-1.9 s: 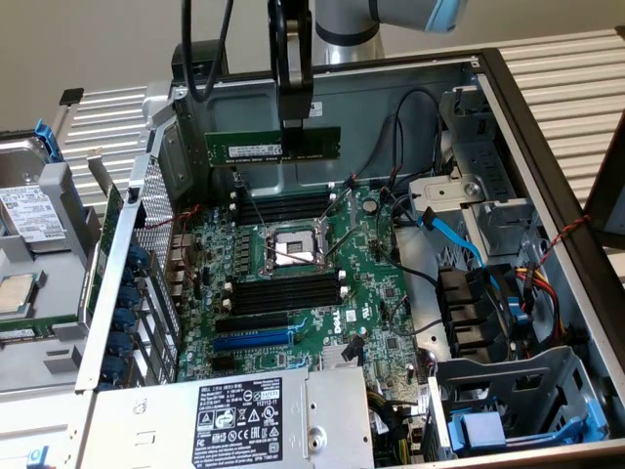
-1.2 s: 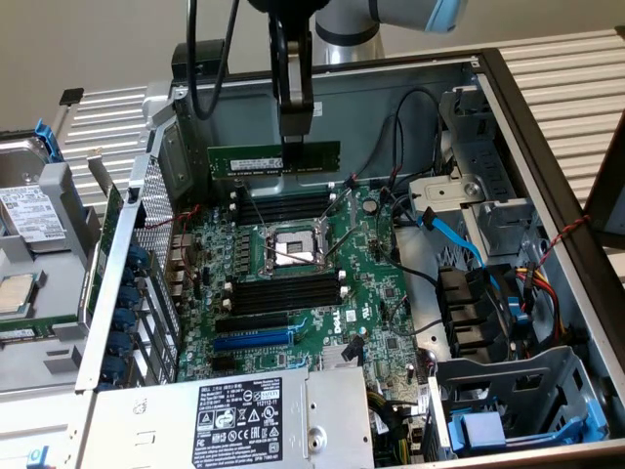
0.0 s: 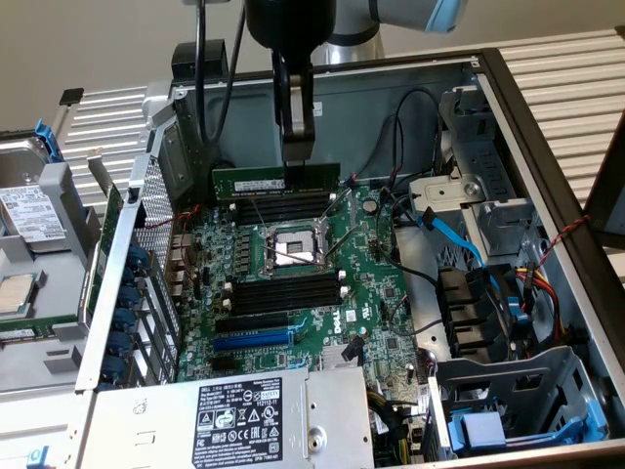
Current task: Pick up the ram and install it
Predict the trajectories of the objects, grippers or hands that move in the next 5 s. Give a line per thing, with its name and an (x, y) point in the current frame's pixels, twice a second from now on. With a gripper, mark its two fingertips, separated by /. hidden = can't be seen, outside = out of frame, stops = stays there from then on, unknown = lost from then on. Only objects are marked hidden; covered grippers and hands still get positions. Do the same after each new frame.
green RAM stick: (277, 182) (278, 190) (279, 198) (279, 206) (279, 214) (279, 220) (280, 224) (280, 227) (281, 231) (281, 235) (282, 239)
black robot gripper: (295, 191)/(295, 183) (296, 198)/(296, 191) (296, 206)/(296, 199) (297, 214)/(297, 207) (297, 222)/(297, 214) (297, 228)/(297, 220) (297, 231)/(297, 223) (297, 234)/(297, 226) (297, 237)/(297, 230) (298, 242)/(298, 234) (299, 246)/(299, 238)

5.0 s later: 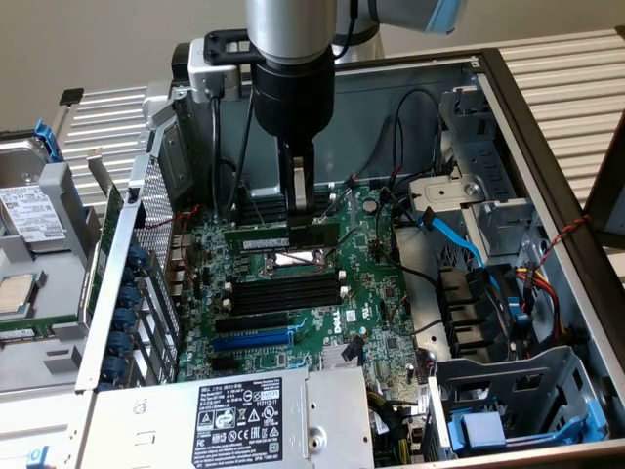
green RAM stick: (282, 239) (280, 245) (280, 250) (280, 254) (281, 258) (281, 262) (281, 265) (282, 268) (282, 271) stops
black robot gripper: (299, 246)/(299, 238) (296, 250)/(296, 242) (294, 255)/(294, 247) (295, 259)/(295, 251) (295, 262)/(295, 254) (296, 266)/(296, 258) (297, 269)/(297, 261) (297, 272)/(297, 265) (297, 276)/(297, 268) stops

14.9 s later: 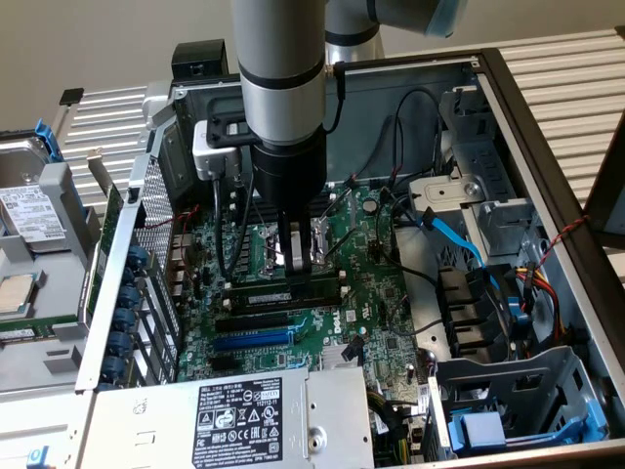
black robot gripper: (299, 297)/(299, 284) (298, 290)/(298, 277) (297, 282)/(297, 269) (297, 277)/(297, 264) (297, 277)/(297, 264) (297, 275)/(297, 265) (297, 273)/(297, 267) (295, 274)/(295, 268) (294, 276)/(294, 270) stops

